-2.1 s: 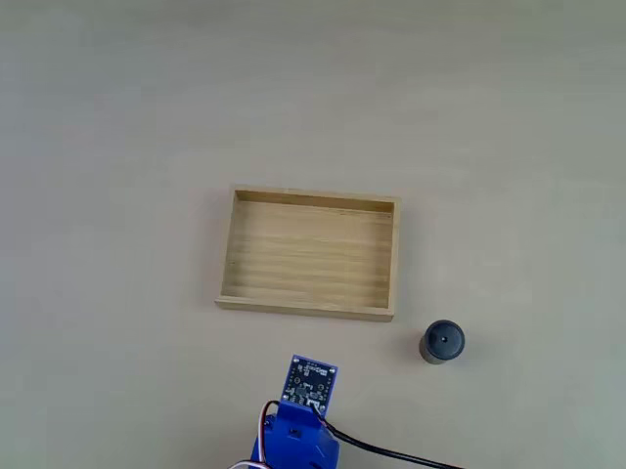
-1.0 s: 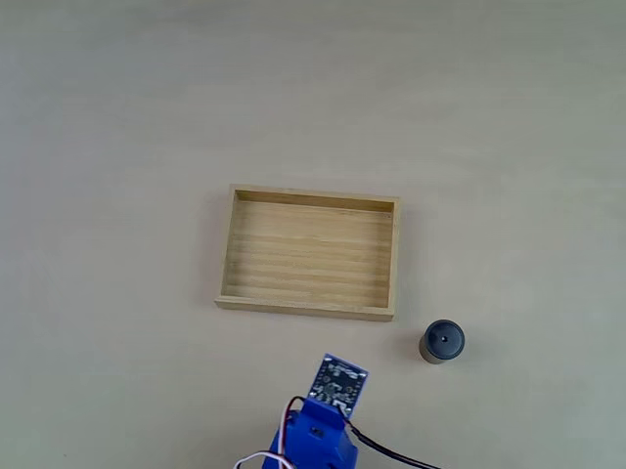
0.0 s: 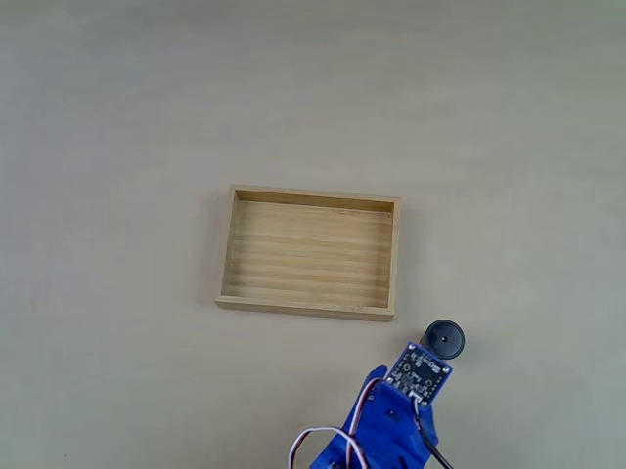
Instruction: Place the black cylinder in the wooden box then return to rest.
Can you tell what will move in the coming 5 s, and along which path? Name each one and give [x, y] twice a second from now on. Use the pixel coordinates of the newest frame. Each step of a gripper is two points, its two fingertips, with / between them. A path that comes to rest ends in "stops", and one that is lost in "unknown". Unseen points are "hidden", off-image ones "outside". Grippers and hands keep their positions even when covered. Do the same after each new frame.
blue robot gripper: [383, 368]/[426, 402] [402, 350]/[445, 381] [414, 335]/[457, 365] [417, 328]/[458, 359] [420, 330]/[459, 360] [425, 333]/[461, 359] [430, 337]/[461, 358] [424, 329]/[456, 348] [389, 297]/[424, 312] [330, 257]/[370, 264] [306, 239]/[344, 243]

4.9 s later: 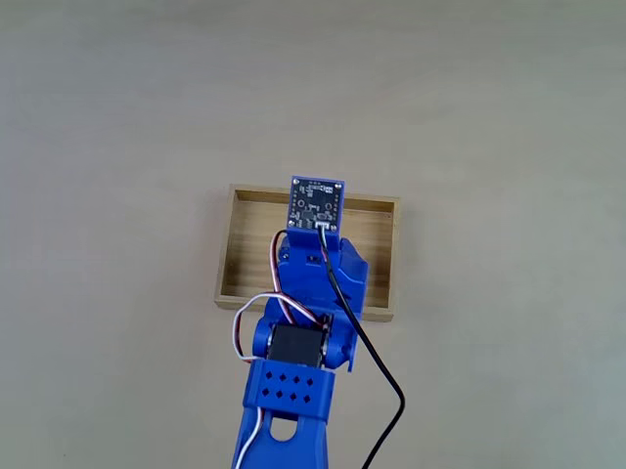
blue robot gripper: [306, 237]/[344, 242] [306, 243]/[341, 247] [296, 250]/[330, 252] [293, 251]/[330, 252] [287, 251]/[332, 251] [284, 249]/[340, 250] [289, 260]/[338, 264] [305, 325]/[324, 329] [313, 389]/[325, 392] [307, 427]/[317, 429] [305, 431]/[314, 433]

